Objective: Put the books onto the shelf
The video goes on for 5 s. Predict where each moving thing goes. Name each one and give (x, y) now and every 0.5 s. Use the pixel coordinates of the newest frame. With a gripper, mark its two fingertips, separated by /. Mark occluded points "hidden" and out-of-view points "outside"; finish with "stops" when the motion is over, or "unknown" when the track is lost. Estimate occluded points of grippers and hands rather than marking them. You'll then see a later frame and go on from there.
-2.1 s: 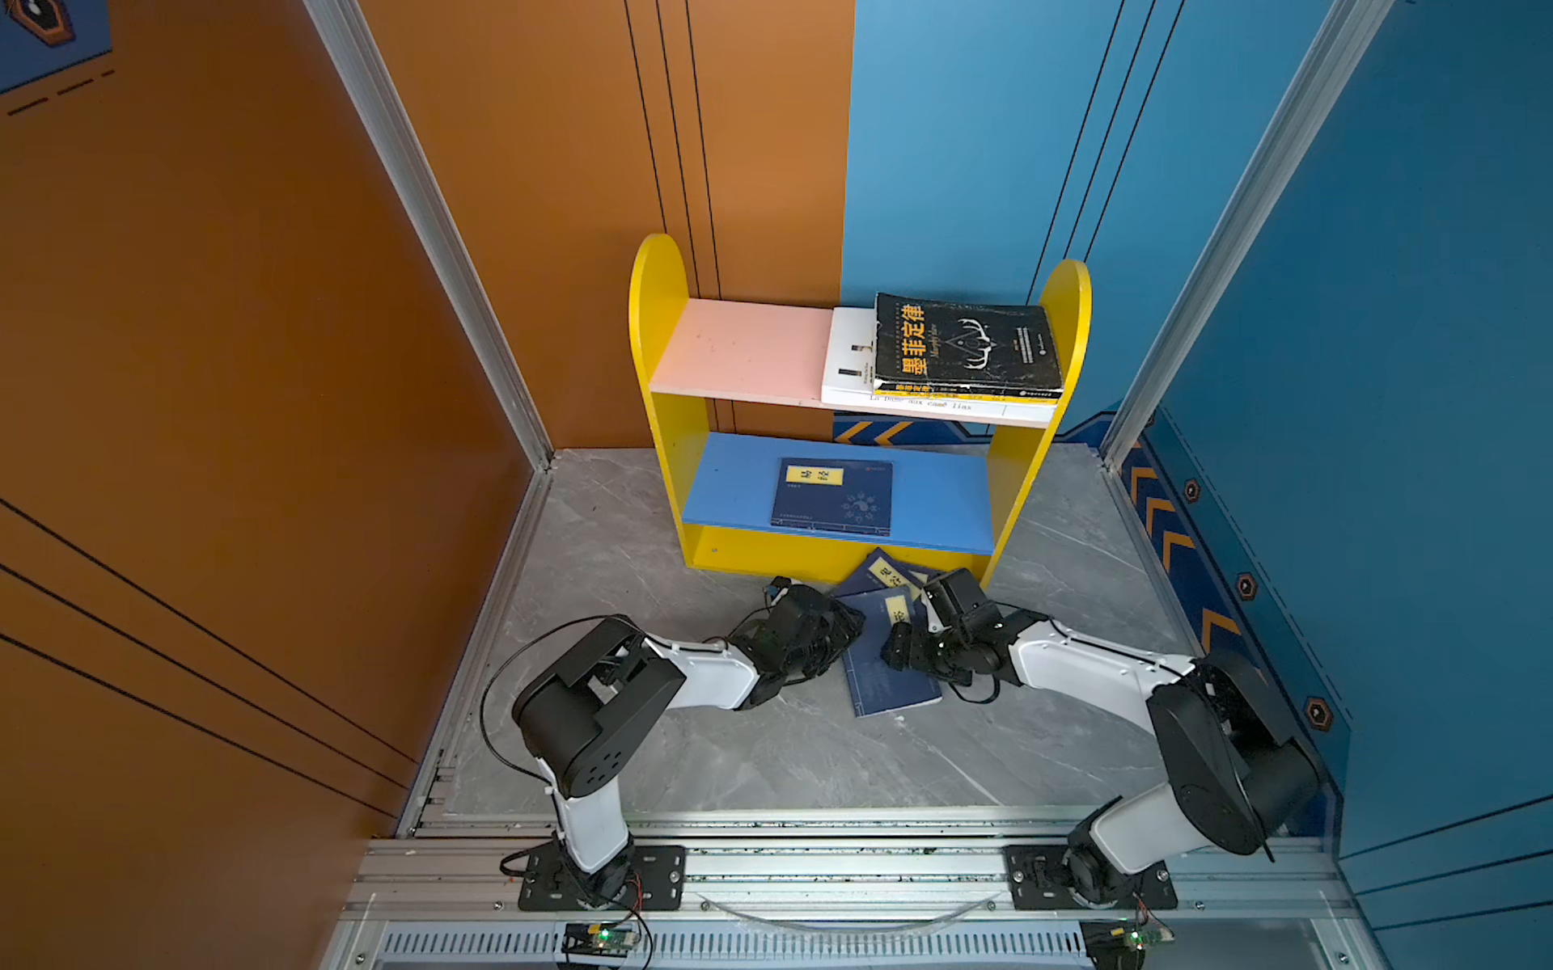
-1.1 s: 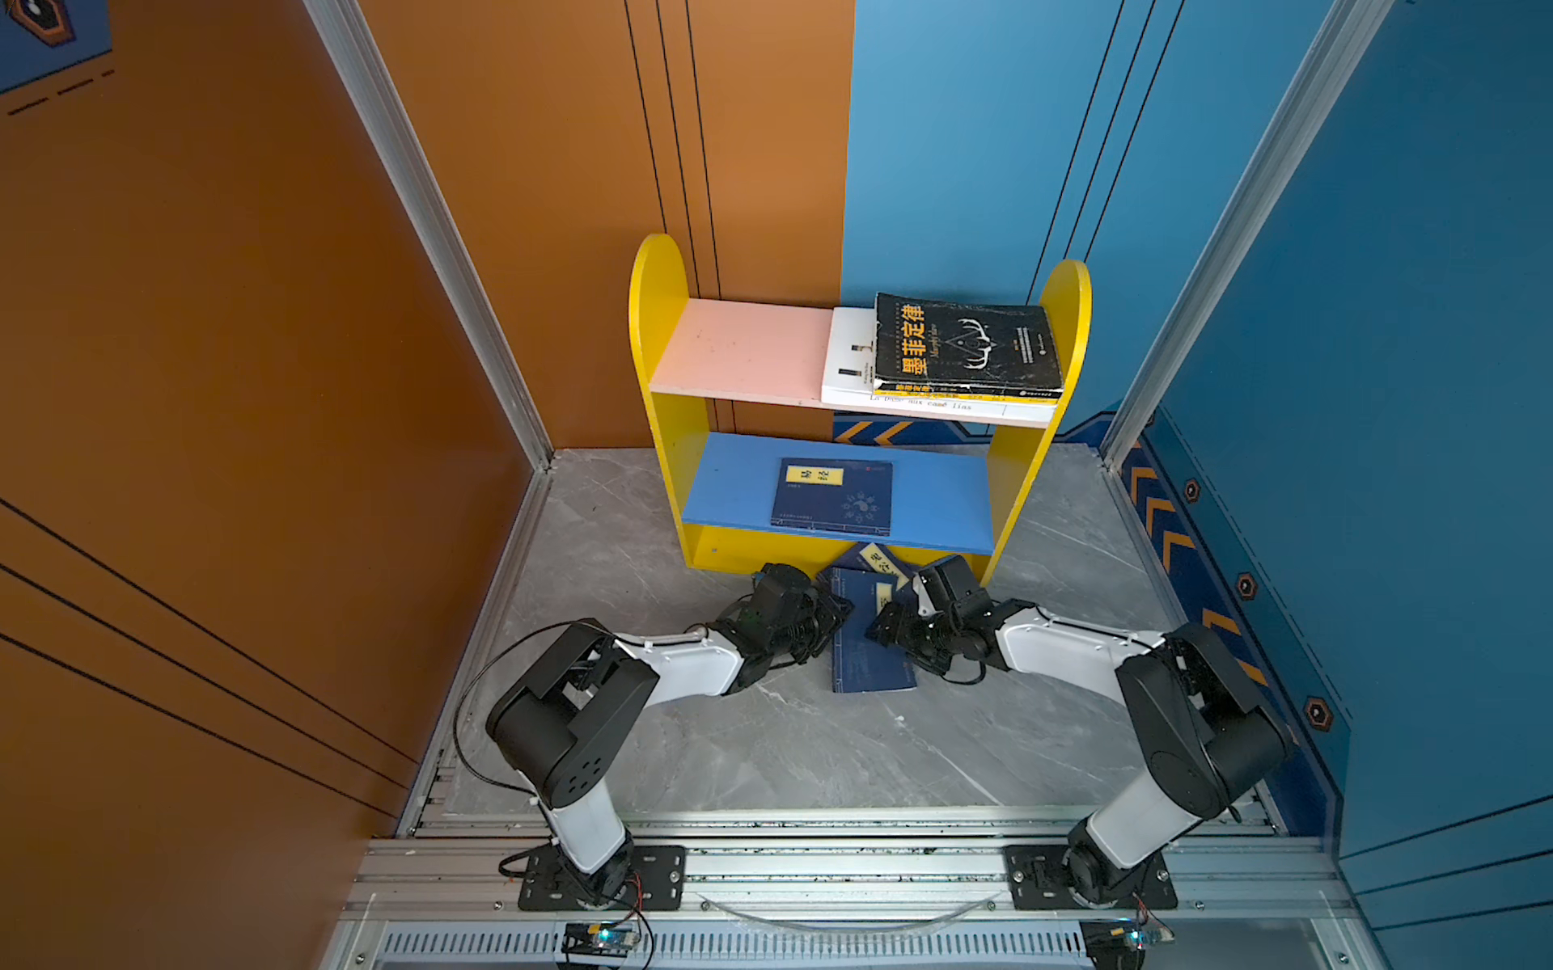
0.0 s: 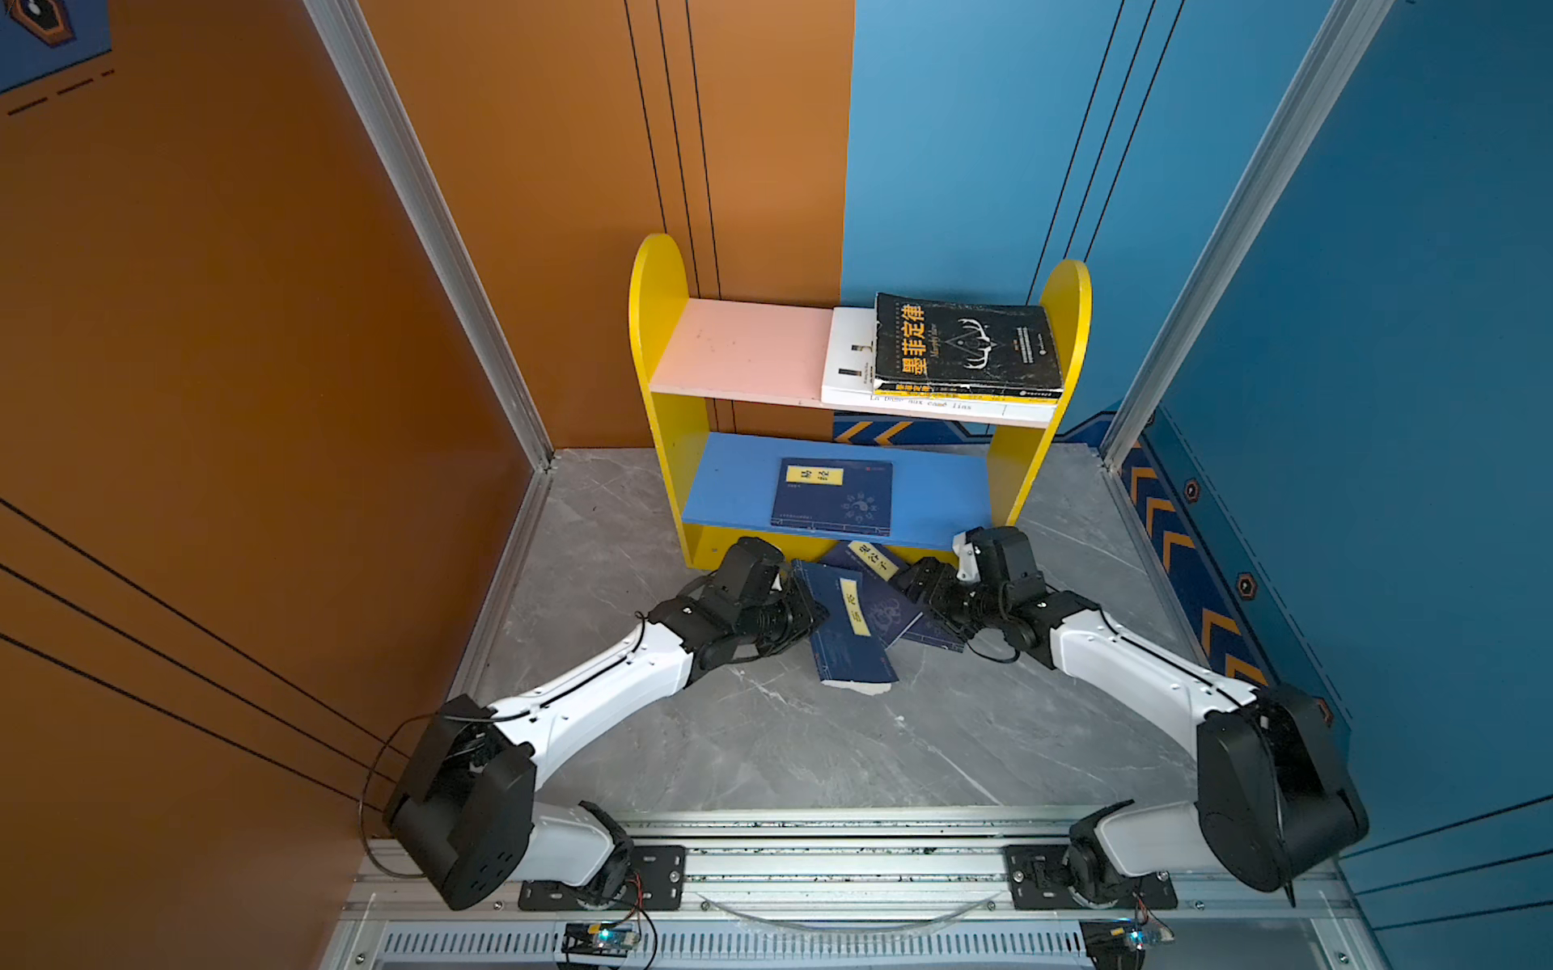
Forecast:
blue book with yellow label: (844, 626) (823, 582) (815, 478) (793, 466) (804, 465) (814, 464) (823, 463) stops
robot's left gripper: (823, 615)/(827, 612) (800, 576)/(803, 572) (791, 477)/(792, 473) (772, 463)/(774, 459) (775, 455)/(777, 450) (778, 456)/(780, 451) (726, 474)/(736, 438) (743, 492)/(757, 460) (774, 478)/(778, 468) (784, 468)/(785, 465) (787, 476)/(789, 473)
robot's right gripper: (891, 582)/(922, 609) (913, 557)/(938, 592) (892, 496)/(897, 534) (862, 487)/(860, 525) (818, 480)/(816, 508) (807, 482)/(807, 486) (841, 490)/(841, 494) (855, 487)/(855, 491) (852, 489)/(852, 492) (862, 470)/(870, 494) (878, 494)/(897, 513)

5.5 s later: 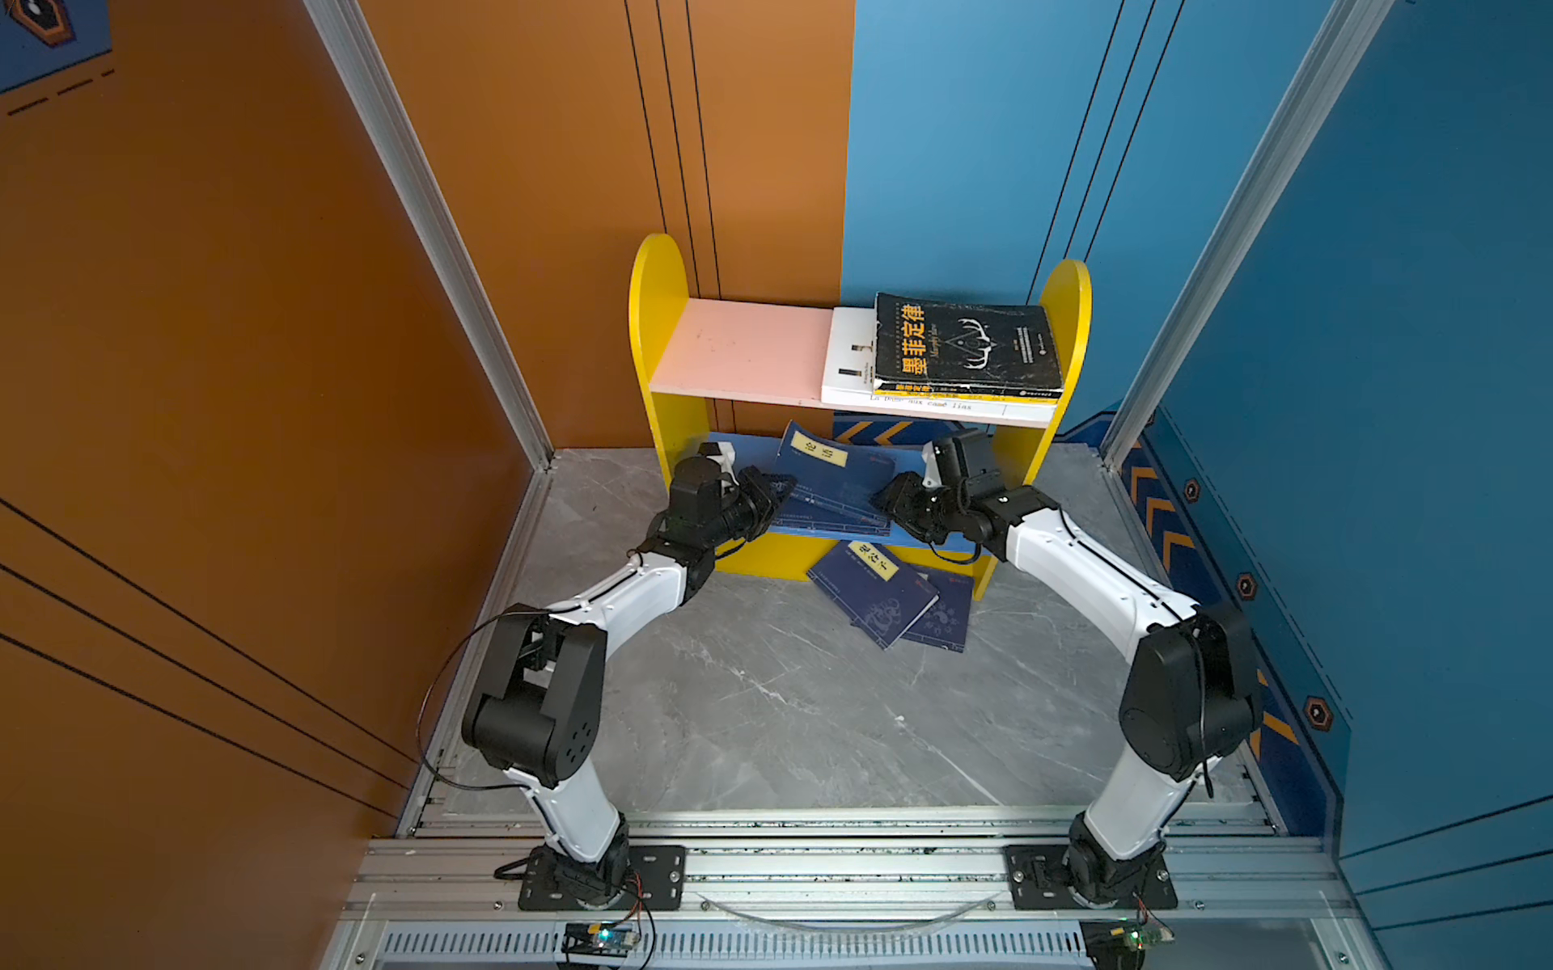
robot's left gripper: (794, 483)/(796, 480) (794, 496)/(795, 493) (796, 495)/(798, 492) (794, 500)/(798, 491) (764, 512)/(785, 483) stops

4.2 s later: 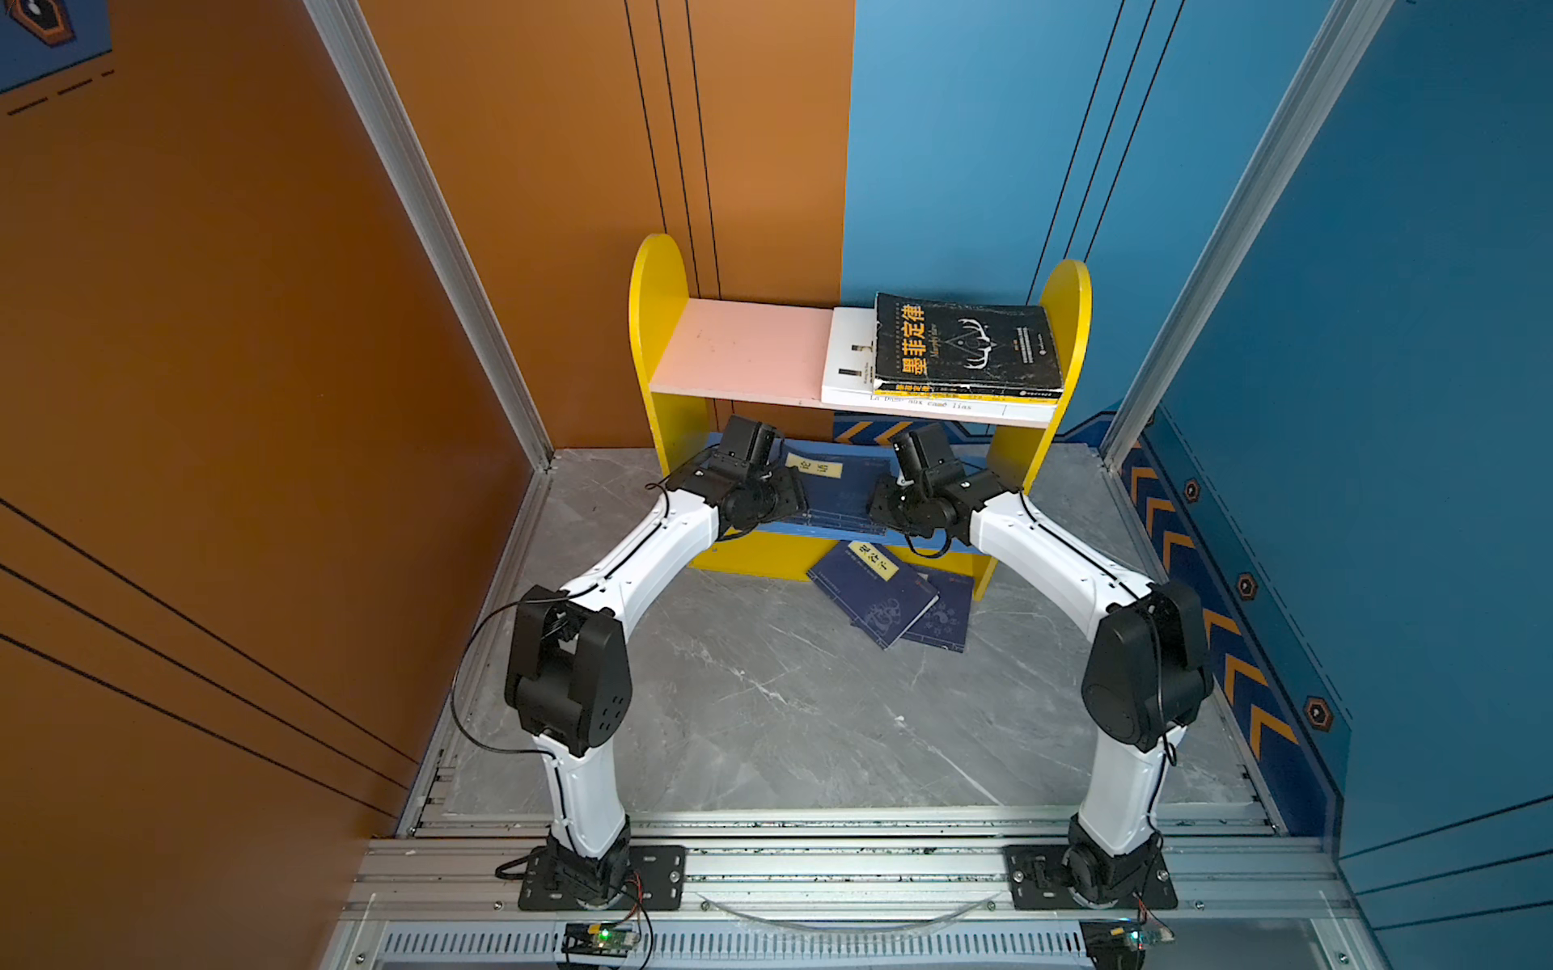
robot's left gripper: (771, 507)/(808, 495) (773, 509)/(811, 498) (768, 511)/(810, 500) (773, 507)/(815, 498) (776, 508)/(816, 499) (770, 510)/(810, 500) (773, 515)/(810, 506) (776, 521)/(814, 515) (770, 535)/(813, 527) (789, 596)/(829, 579) (815, 621)/(846, 594)
robot's right gripper: (867, 505)/(884, 512) (870, 505)/(888, 512) (871, 508)/(890, 515) (870, 507)/(890, 516) (869, 509)/(888, 518) (866, 509)/(887, 518) (863, 513)/(887, 522) (866, 513)/(889, 521) (885, 533)/(928, 546) (914, 577)/(962, 593) (897, 587)/(940, 597)

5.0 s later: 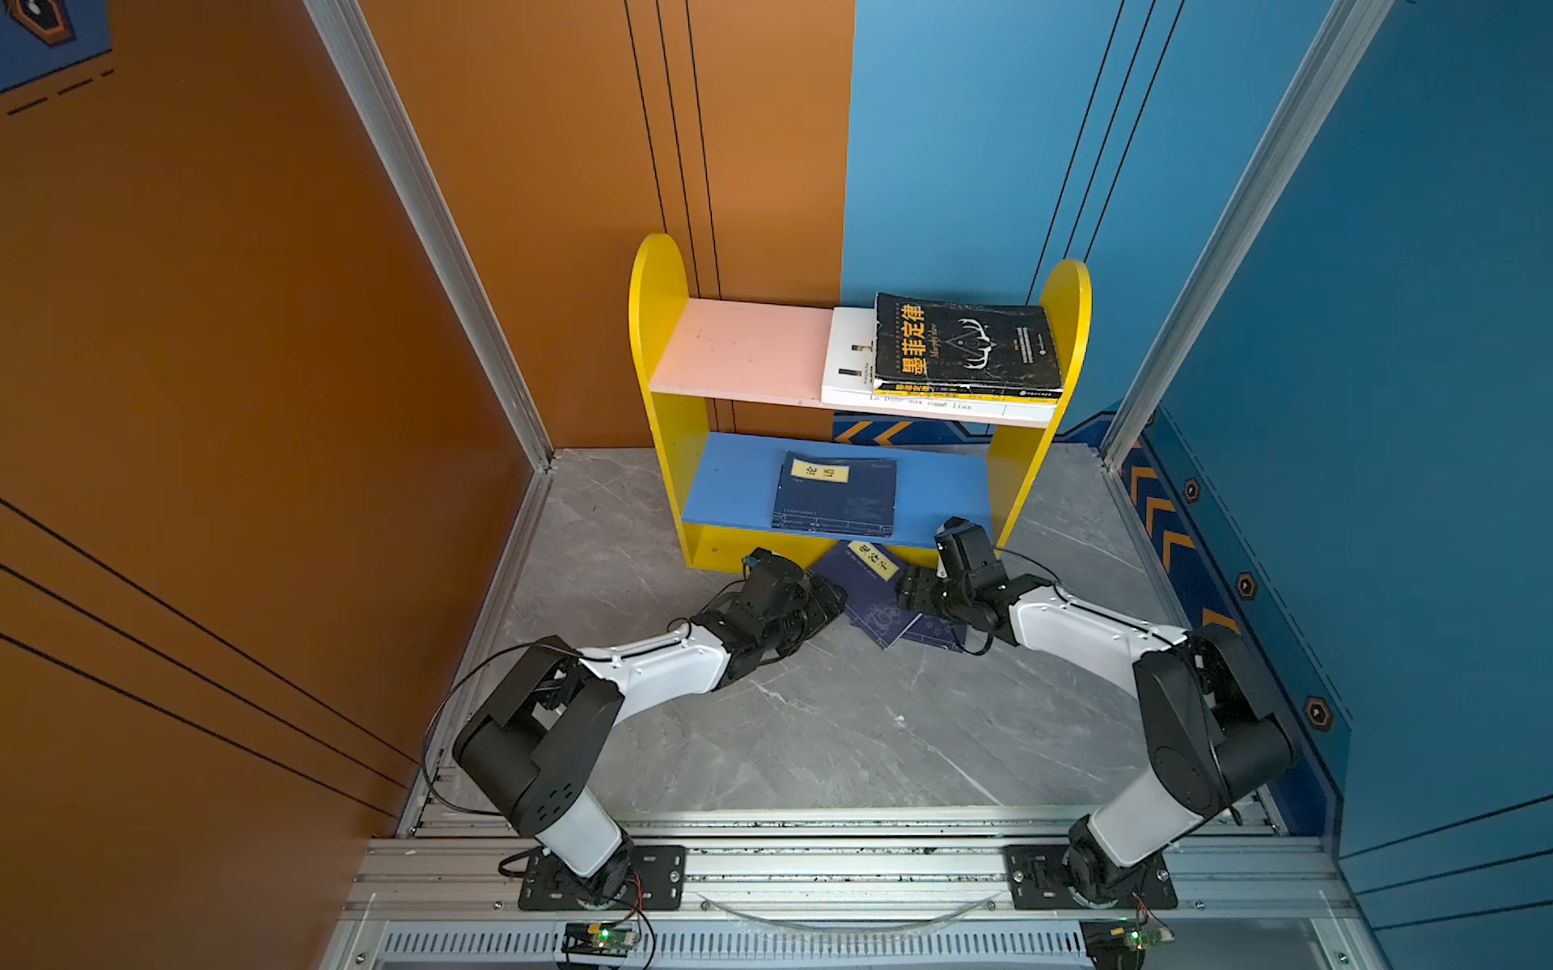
indigo book with yellow label: (871, 592) (869, 589) (864, 597) (861, 601) (858, 600) (858, 597) (863, 594) (859, 594) (846, 597) (824, 556) (803, 483)
robot's left gripper: (815, 621)/(846, 594) (808, 632)/(838, 602) (797, 632)/(826, 603) (815, 628)/(843, 603) (828, 626)/(855, 602) (827, 627)/(850, 606) (853, 597)/(871, 573) (837, 618)/(859, 598) (839, 622)/(842, 620) (808, 612)/(812, 609) (798, 522)/(800, 519)
robot's right gripper: (897, 587)/(940, 597) (878, 582)/(917, 585) (858, 630)/(897, 633) (896, 601)/(937, 608) (877, 623)/(906, 624) (872, 626)/(900, 629) (855, 628)/(881, 635) (856, 630)/(882, 638) (859, 604)/(894, 617) (895, 546)/(937, 573) (916, 487)/(935, 527)

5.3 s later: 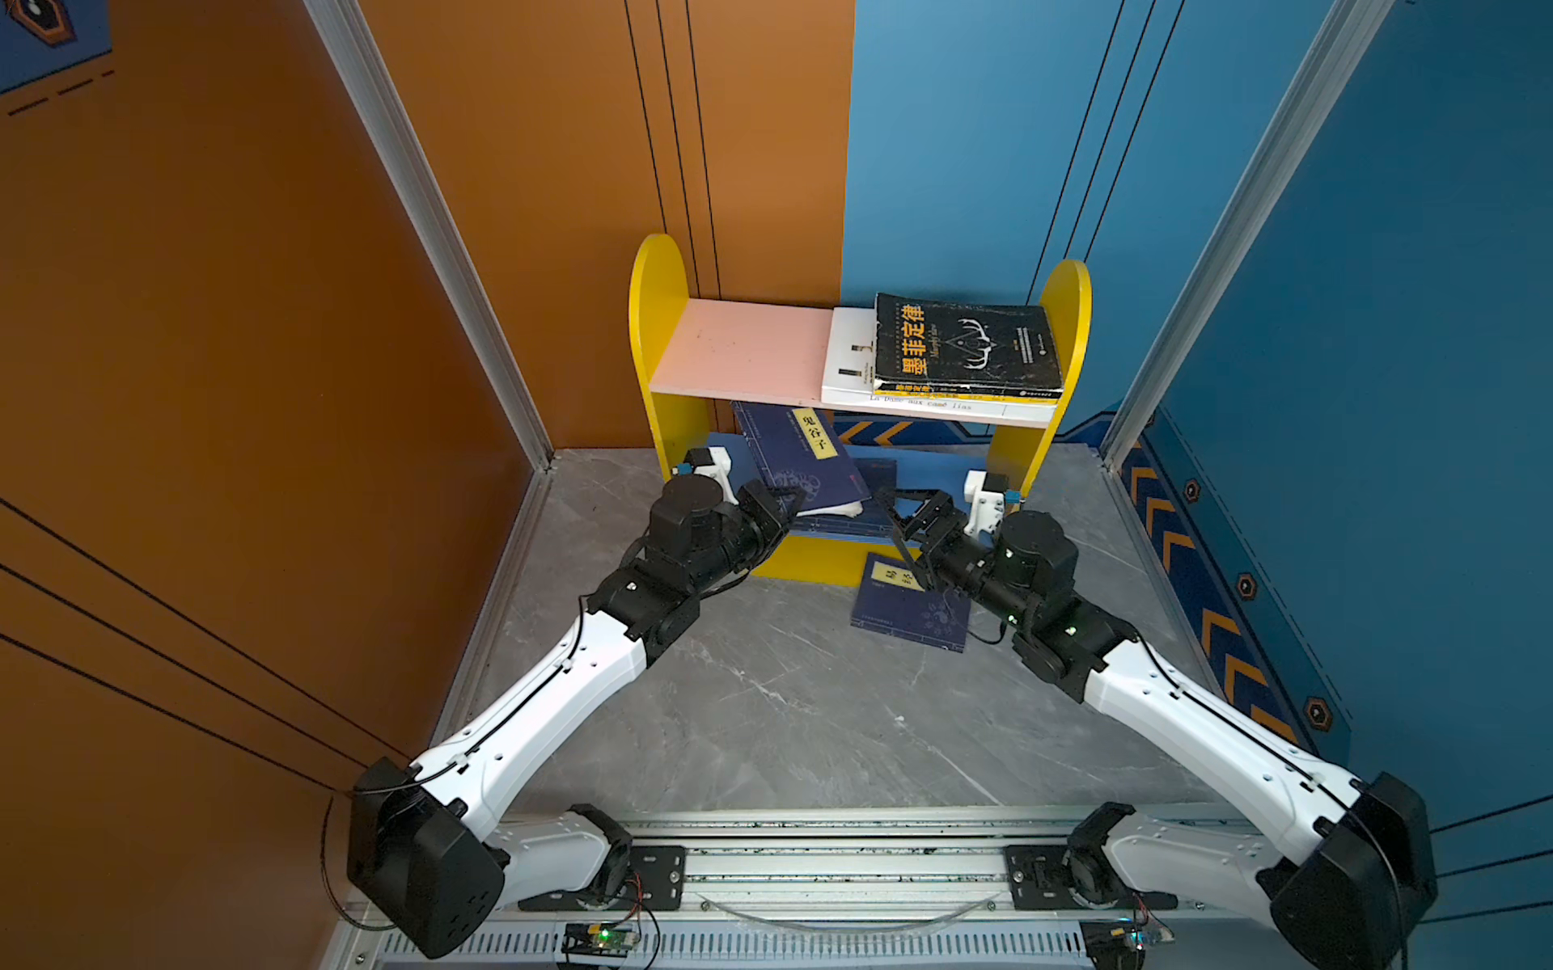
indigo book with yellow label: (801, 456) (807, 449) (819, 450) (834, 456) (841, 468) (835, 485) stops
robot's left gripper: (799, 495)/(801, 491) (808, 477)/(809, 473) (813, 478)/(814, 474) (784, 490)/(797, 457) (728, 517)/(750, 482) (753, 495)/(766, 469) (766, 473)/(767, 470) (782, 470)/(783, 467) (792, 477)/(793, 474) (786, 473)/(787, 470) (794, 485)/(795, 482)
robot's right gripper: (879, 493)/(892, 531) (834, 477)/(843, 513) (824, 465)/(826, 483) (849, 469)/(849, 473) (872, 485)/(872, 488) (866, 498)/(866, 501) (865, 483)/(866, 491) (871, 479)/(890, 504) (877, 506)/(904, 528) stops

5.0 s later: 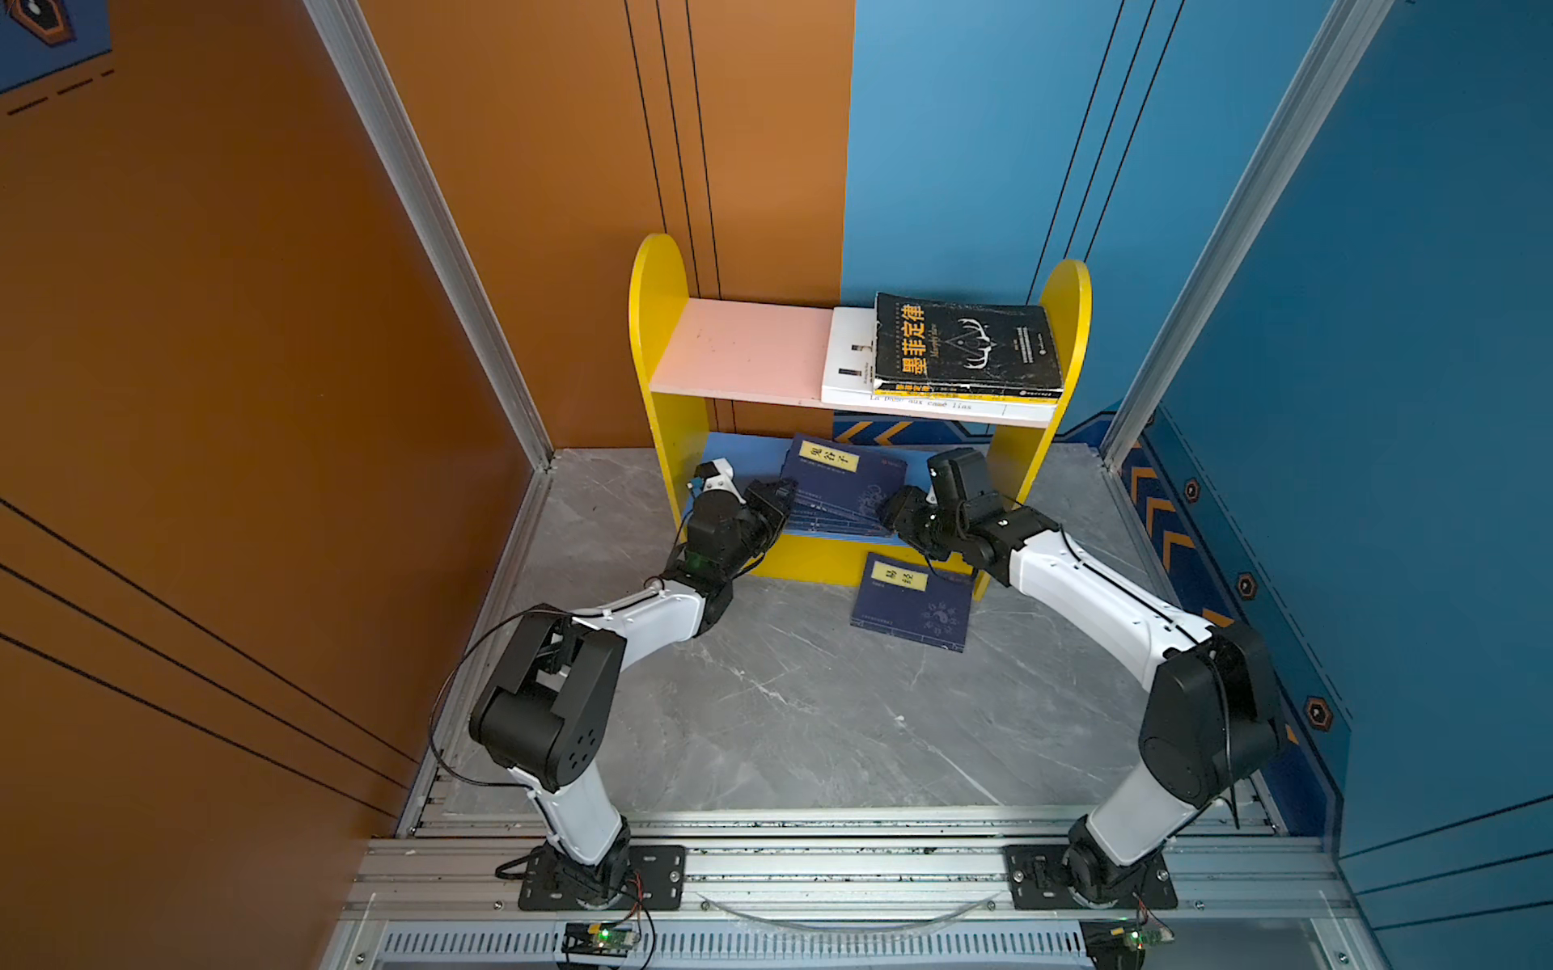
robot's left gripper: (794, 484)/(796, 482) (792, 489)/(794, 486) (797, 492)/(799, 490) (777, 505)/(791, 483) (764, 507)/(791, 486) (771, 521)/(800, 507) (776, 520)/(808, 509) (777, 520)/(812, 511) (780, 517)/(819, 508) (765, 525)/(820, 515) (774, 553)/(830, 549)
robot's right gripper: (879, 509)/(904, 527) (880, 508)/(905, 525) (882, 514)/(904, 527) (885, 517)/(906, 529) (878, 509)/(903, 521) (865, 508)/(889, 518) (867, 504)/(891, 514) (868, 503)/(893, 513) (870, 500)/(895, 511) (870, 498)/(901, 511) (907, 552)/(948, 566)

